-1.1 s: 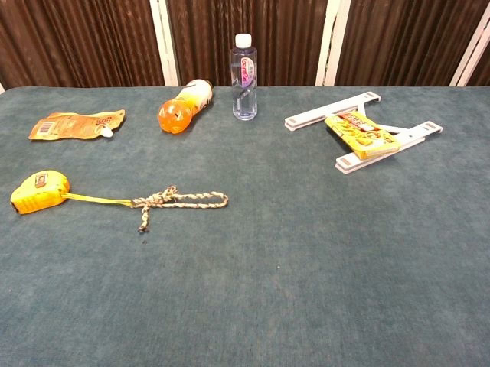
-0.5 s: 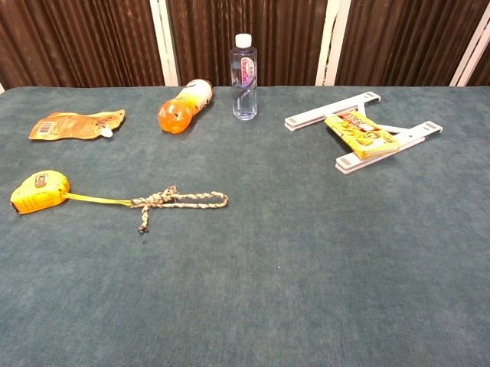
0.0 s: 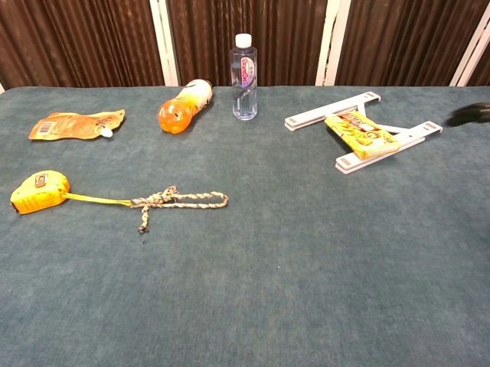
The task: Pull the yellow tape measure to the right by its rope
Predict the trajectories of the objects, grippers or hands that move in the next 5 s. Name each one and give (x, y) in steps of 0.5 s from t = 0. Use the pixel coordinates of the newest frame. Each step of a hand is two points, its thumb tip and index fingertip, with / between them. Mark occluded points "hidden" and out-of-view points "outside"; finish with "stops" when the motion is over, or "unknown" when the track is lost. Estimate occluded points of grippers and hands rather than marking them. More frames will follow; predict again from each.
yellow tape measure with rope: (41, 192) (41, 192) (41, 192) (41, 192) (41, 192) (41, 192) (41, 192) (41, 192) (87, 195) (193, 199) (292, 202)
robot hand with black fingers: (488, 191)/(446, 124) (349, 199)/(311, 142) (273, 196)/(253, 154) (230, 205)/(219, 176) (216, 200)/(213, 184) (211, 203)/(212, 194) (214, 204)/(217, 199) (224, 199)/(228, 196) (276, 182)/(281, 179) (396, 169)/(402, 166) outside

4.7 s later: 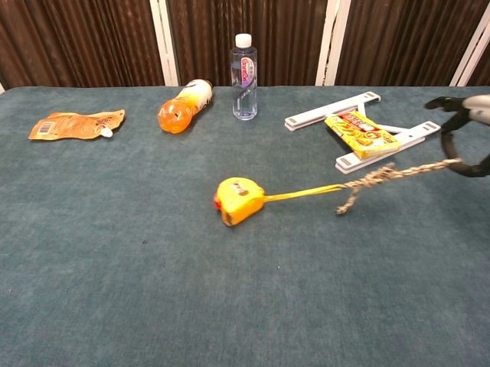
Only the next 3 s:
yellow tape measure with rope: (239, 200) (328, 202) (407, 204) (431, 205) stops
robot hand with black fingers: (449, 165)/(456, 161) outside outside outside (468, 154)/(445, 100) (488, 134)/(482, 77) outside

